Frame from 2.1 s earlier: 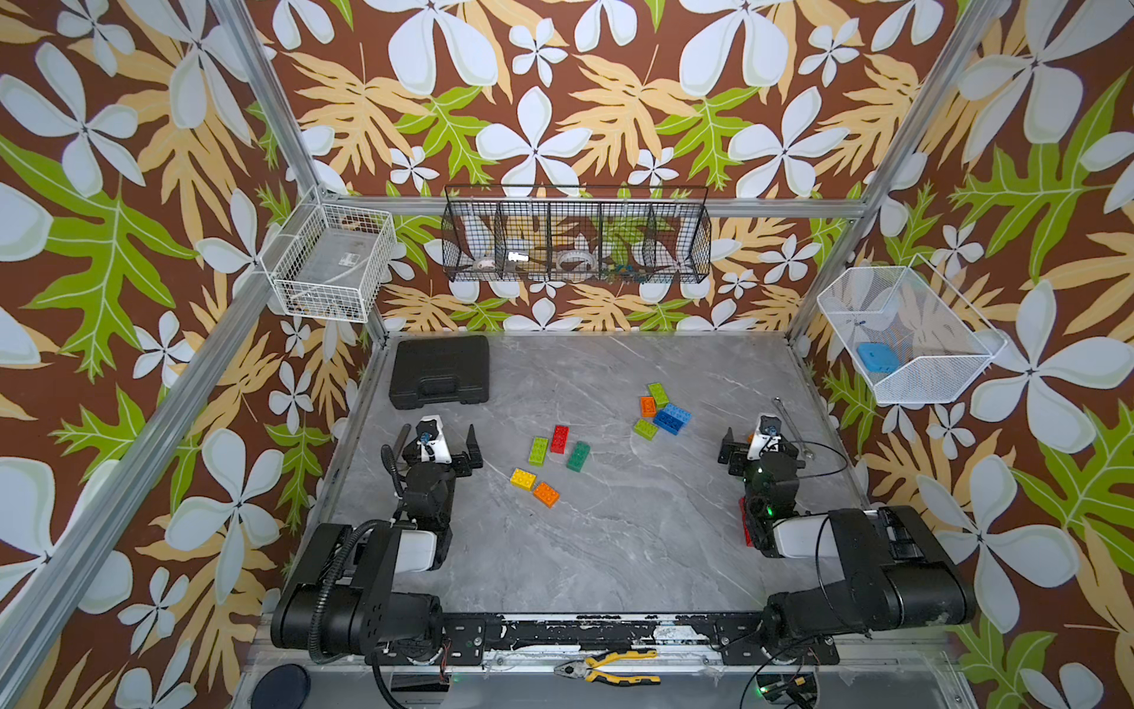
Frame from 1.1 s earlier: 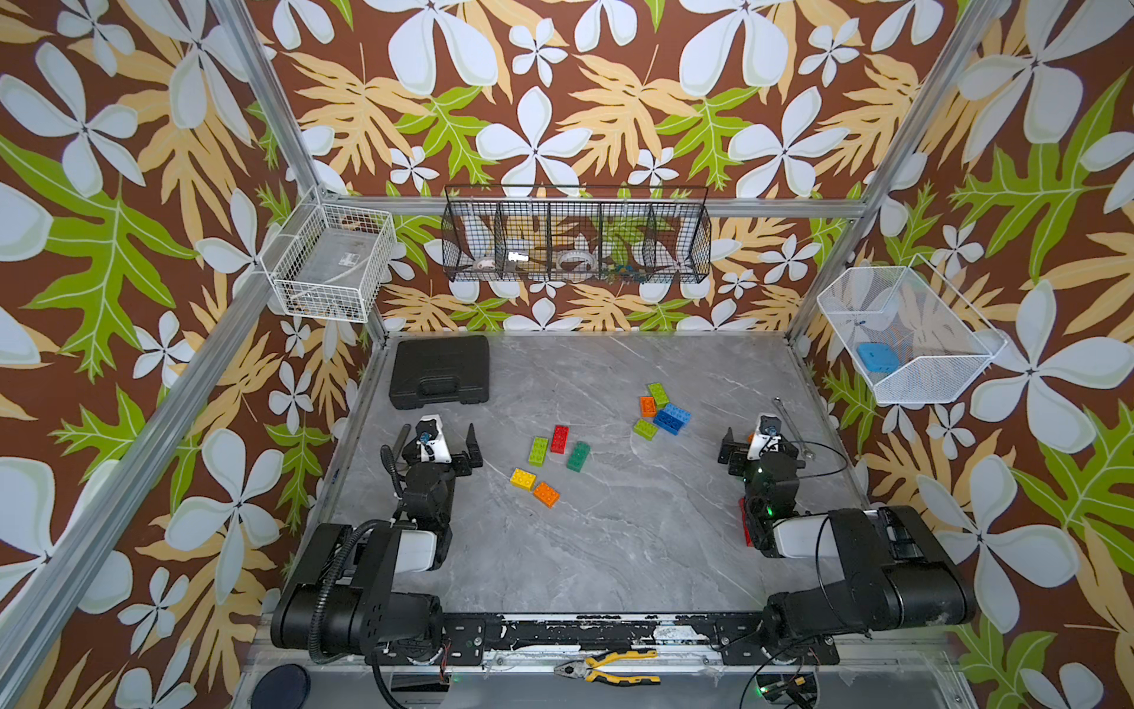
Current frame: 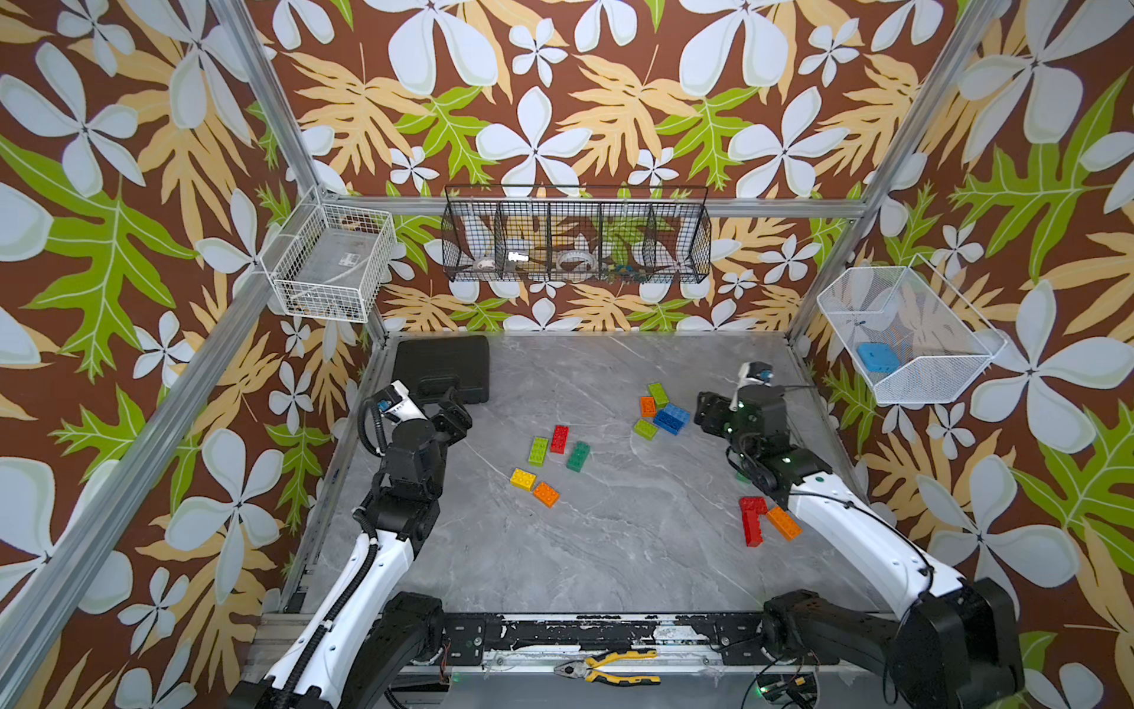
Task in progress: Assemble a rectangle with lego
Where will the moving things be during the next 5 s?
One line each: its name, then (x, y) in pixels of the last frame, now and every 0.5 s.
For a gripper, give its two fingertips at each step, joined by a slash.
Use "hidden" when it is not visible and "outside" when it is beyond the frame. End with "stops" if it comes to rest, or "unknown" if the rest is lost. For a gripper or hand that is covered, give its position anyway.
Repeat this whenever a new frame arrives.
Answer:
yellow lego brick: (523, 479) (523, 479) (523, 479) (523, 479) (523, 479) (523, 479) (523, 479) (523, 479) hidden hidden (542, 495)
orange lego brick: (546, 495) (546, 495) (546, 495) (552, 495) (563, 496) stops
red lego brick: (560, 438) (560, 438) (551, 436) hidden hidden (544, 418) hidden (544, 418) stops
dark green lego brick: (578, 456) (578, 456) hidden hidden hidden (547, 432) hidden hidden hidden hidden (547, 432)
robot's left gripper: (424, 409)/(454, 391) (473, 448)/(491, 439) (486, 465)/(500, 457) (482, 471)/(496, 461) (485, 468)/(499, 459) (486, 470)/(498, 461) (484, 469)/(496, 460) (459, 472)/(471, 461) (462, 473)/(473, 462) (475, 476)/(486, 466) (502, 486)/(514, 477)
robot's right gripper: (697, 395)/(727, 405) (583, 468)/(601, 464) (554, 461)/(568, 456) (550, 460)/(571, 448) (539, 506)/(555, 487) (578, 502)/(583, 491) (559, 500)/(569, 473) (516, 484)/(528, 463) (522, 486)/(526, 479) (537, 504)/(545, 482) (570, 514)/(580, 493)

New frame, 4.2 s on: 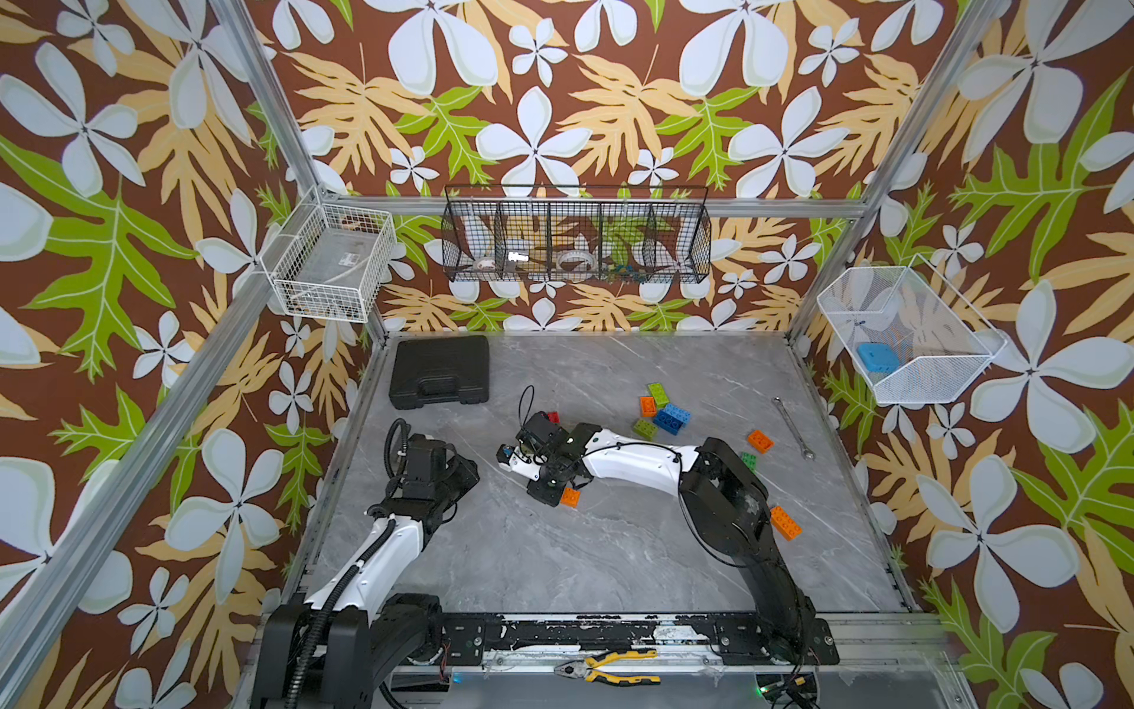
robot's left gripper: (465, 474)/(476, 465) (486, 477)/(498, 467) (508, 485)/(518, 478) (511, 486)/(520, 479) (511, 486)/(519, 479) (510, 486)/(519, 479) (510, 485)/(519, 479) (510, 485)/(519, 478) (506, 445)/(523, 437) (512, 447)/(535, 443) (520, 447)/(529, 446)
robot's right gripper: (535, 496)/(538, 488) (560, 503)/(571, 480) (564, 509)/(573, 492) (561, 507)/(567, 496) (559, 510)/(564, 499) (557, 510)/(563, 499) (556, 511)/(562, 500) (551, 516)/(564, 494) (556, 455)/(576, 439) (577, 458)/(600, 449) (581, 456)/(604, 448)

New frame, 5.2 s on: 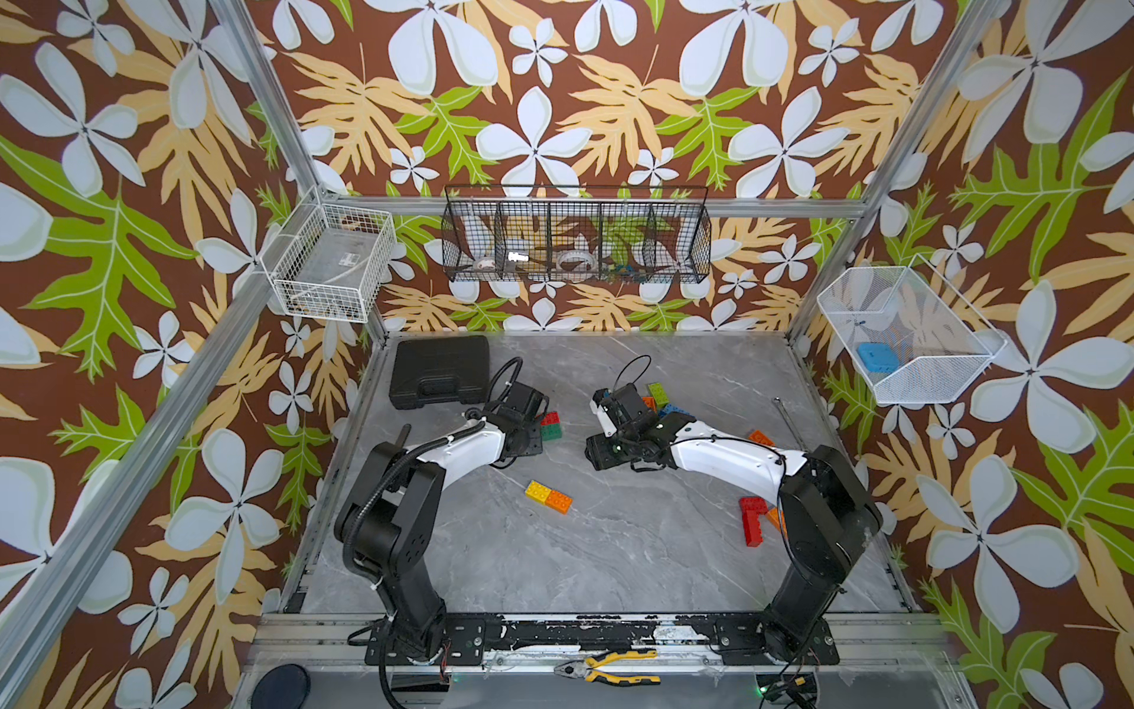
robot's left gripper: (519, 443)/(531, 442) (545, 472)/(559, 474) (546, 480)/(559, 483) (545, 484)/(558, 487) (545, 484)/(558, 488) (545, 484)/(558, 487) (545, 487)/(558, 491) (546, 487)/(558, 492) (548, 486)/(560, 491) (554, 479)/(567, 483) (556, 477)/(568, 482)

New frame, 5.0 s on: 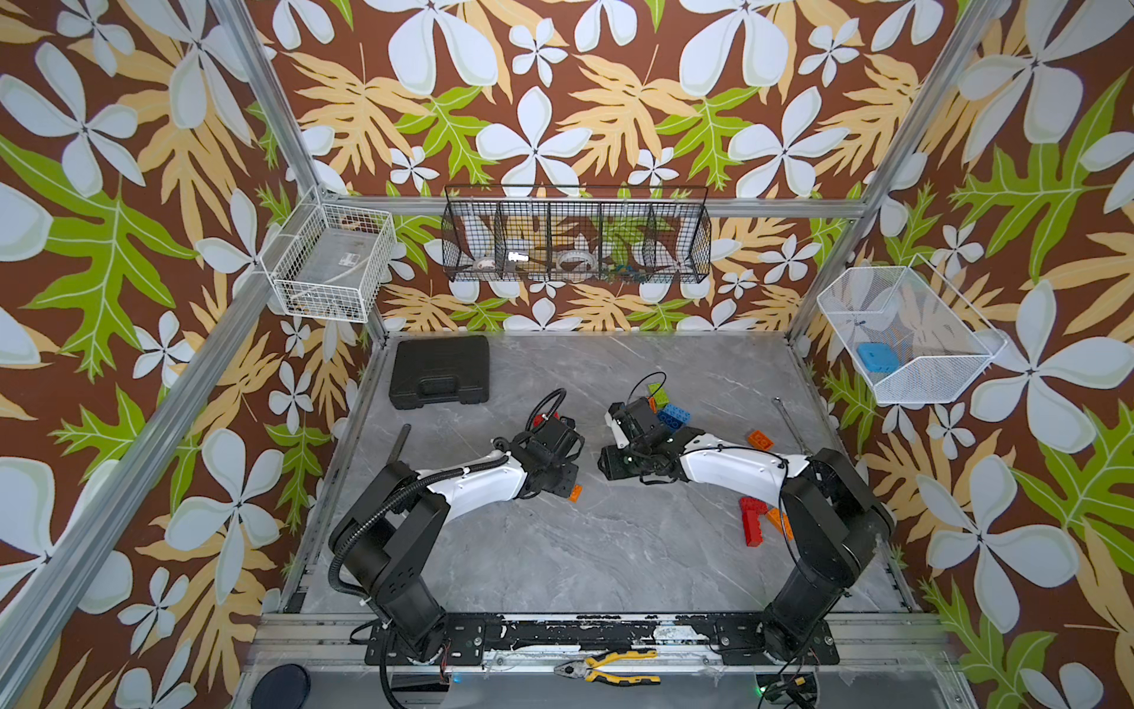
robot's left gripper: (556, 477)/(568, 482) (553, 481)/(566, 486) (548, 485)/(564, 492) (545, 466)/(569, 474) (535, 490)/(549, 490) (533, 497)/(551, 497) (534, 496)/(550, 496) (543, 498)/(549, 498) (530, 488)/(551, 489) (518, 435)/(547, 434) (538, 420)/(557, 419)
robot's right gripper: (598, 466)/(614, 463) (597, 468)/(613, 465) (596, 467)/(611, 465) (595, 468)/(610, 466) (564, 479)/(583, 476) (555, 484)/(575, 479) (556, 490)/(575, 485) (556, 490)/(574, 486) (555, 482)/(574, 476) (581, 440)/(601, 439) (578, 439)/(596, 438)

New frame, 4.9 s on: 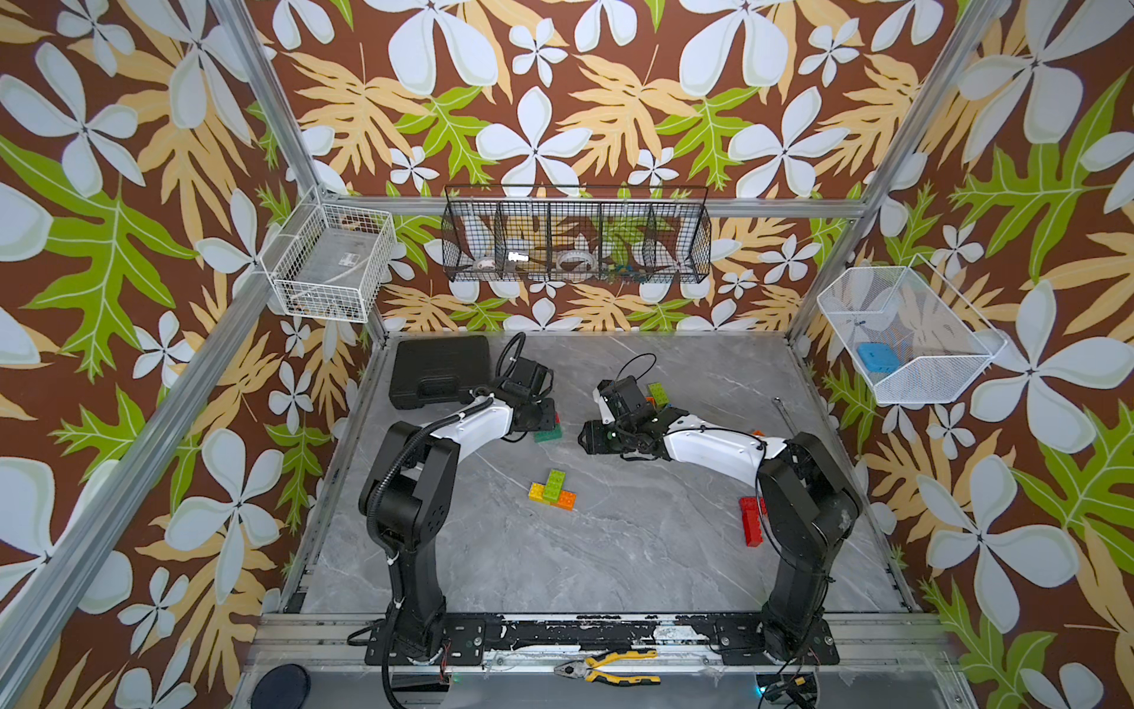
dark green lego brick: (547, 434) (546, 453) (552, 460) (553, 460) (578, 455) (594, 452) (594, 454) hidden hidden hidden hidden
robot's left gripper: (535, 419)/(554, 418) (539, 434)/(560, 432) (541, 446)/(564, 446) (551, 450)/(563, 451) (587, 428)/(600, 431) (592, 432)/(614, 441) (517, 412)/(543, 413) (497, 419)/(523, 418) stops
robot's right gripper: (579, 440)/(596, 440) (582, 442)/(600, 441) (581, 446)/(598, 446) (582, 448)/(599, 448) (603, 440)/(620, 440) (618, 446)/(638, 443) (592, 441)/(617, 427) (577, 457)/(599, 441) stops

